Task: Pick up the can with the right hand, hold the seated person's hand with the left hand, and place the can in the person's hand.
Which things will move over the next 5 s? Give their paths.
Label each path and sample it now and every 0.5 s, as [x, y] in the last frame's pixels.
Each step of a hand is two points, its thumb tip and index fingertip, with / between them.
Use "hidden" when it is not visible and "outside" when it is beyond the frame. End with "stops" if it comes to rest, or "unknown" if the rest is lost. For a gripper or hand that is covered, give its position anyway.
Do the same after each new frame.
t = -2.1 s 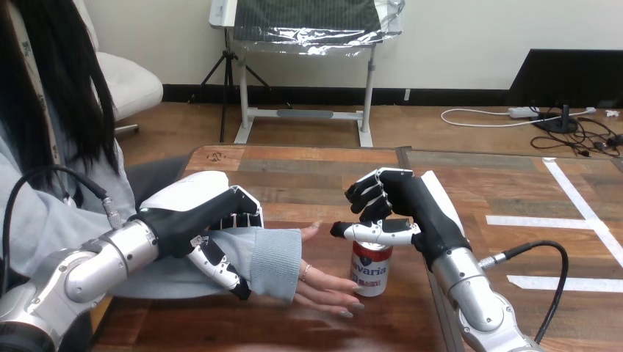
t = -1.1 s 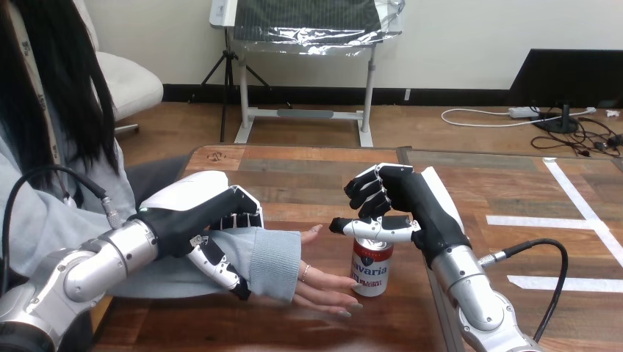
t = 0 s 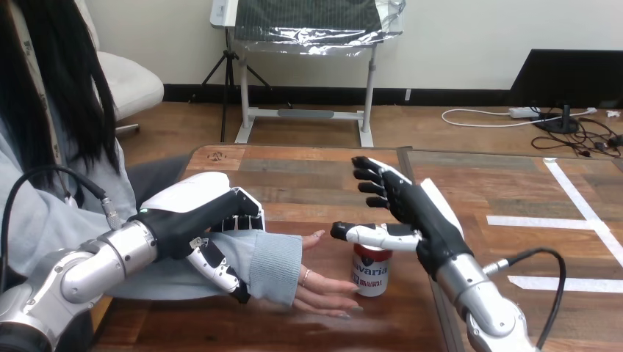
right robot hand: [332, 231]/[352, 160] [343, 236]/[367, 178] [346, 244]/[371, 190] [347, 248]/[370, 196] [347, 249]/[368, 200] [349, 251]/[368, 207] [347, 251]/[366, 207] [345, 250]/[365, 206] [349, 256]/[367, 210] [352, 258]/[372, 215] [353, 259]/[378, 220]

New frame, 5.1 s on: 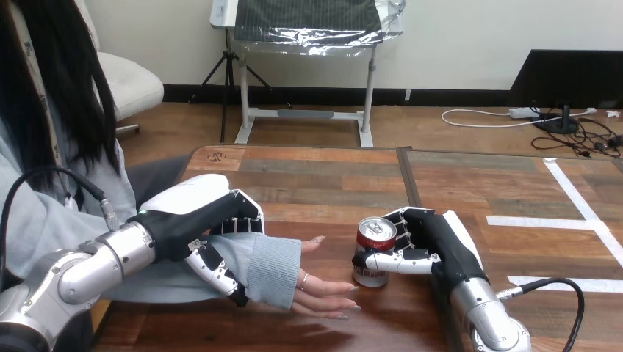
red and white drink can: [374, 253] [374, 253] [373, 253] [370, 252] [363, 252] [355, 250] [352, 249] [346, 246] [338, 243] [337, 239] [339, 232]
right robot hand: [353, 260]/[379, 221] [353, 259]/[378, 220] [352, 259]/[377, 219] [348, 260]/[373, 218] [343, 261]/[367, 216] [336, 261]/[359, 214] [332, 261]/[354, 212] [326, 261]/[346, 210] [317, 260]/[338, 208] [317, 257]/[338, 204] [318, 252]/[340, 198]
human hand: [324, 237]/[358, 287] [324, 237]/[358, 287] [324, 237]/[358, 287] [324, 237]/[358, 287] [324, 237]/[357, 286] [322, 237]/[354, 284] [322, 237]/[356, 285] [321, 237]/[358, 284] [321, 236]/[358, 277] [322, 233]/[359, 266] [323, 227]/[357, 259]

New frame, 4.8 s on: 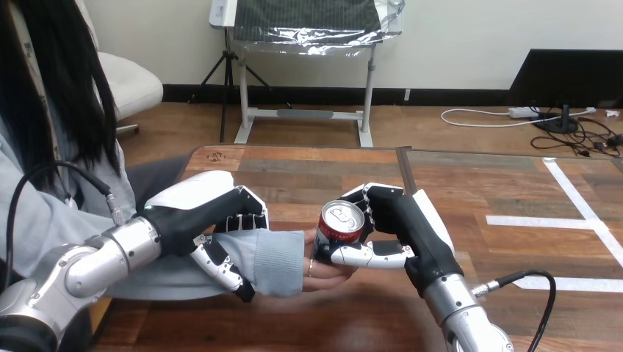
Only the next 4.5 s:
red and white drink can: [339, 234] [340, 229] [342, 224] [343, 218] [344, 214] [345, 211] [342, 210] [335, 214] [320, 225] [306, 230]
left robot hand: [249, 298]/[265, 236] [250, 297]/[266, 235] [253, 294]/[269, 231] [258, 292]/[274, 228] [260, 288]/[275, 225] [261, 284]/[276, 222] [273, 275]/[294, 204] [287, 264]/[311, 174] [293, 264]/[316, 154] [292, 272]/[311, 157]
right robot hand: [317, 254]/[340, 199] [318, 250]/[342, 195] [319, 245]/[343, 190] [320, 239]/[345, 184] [320, 235]/[344, 180] [320, 232]/[337, 178] [312, 240]/[331, 168] [303, 246]/[325, 164] stops
human hand: [323, 229]/[357, 261] [323, 225]/[356, 257] [323, 219]/[355, 253] [324, 212]/[356, 247] [325, 206]/[356, 243] [326, 196]/[356, 239] [323, 193]/[358, 233] [317, 197]/[351, 236] [302, 208]/[333, 245] [289, 215]/[319, 250]

